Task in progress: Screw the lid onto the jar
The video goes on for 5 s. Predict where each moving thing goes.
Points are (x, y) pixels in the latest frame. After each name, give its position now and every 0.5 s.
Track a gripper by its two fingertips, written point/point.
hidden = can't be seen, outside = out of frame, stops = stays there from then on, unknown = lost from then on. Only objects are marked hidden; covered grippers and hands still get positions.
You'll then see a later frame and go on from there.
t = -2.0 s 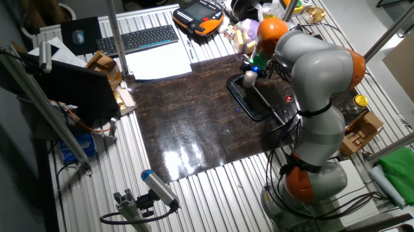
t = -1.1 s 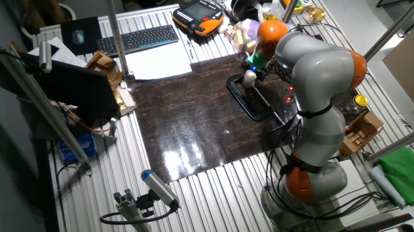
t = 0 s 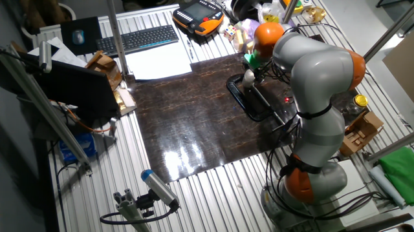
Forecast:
gripper: (245, 70)/(253, 81) (245, 69)/(254, 81) (244, 69)/(255, 80) (244, 69)/(256, 78) (243, 70)/(257, 77) (242, 71)/(257, 76) (242, 72)/(258, 75) (242, 73)/(258, 74) (242, 74)/(258, 72) stops

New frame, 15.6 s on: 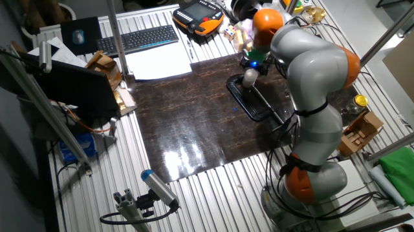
gripper: (243, 69)/(258, 76) (243, 70)/(258, 75) (242, 71)/(258, 73) (242, 72)/(258, 72) (242, 73)/(257, 71) (243, 74)/(257, 70) (243, 76)/(256, 69) stops

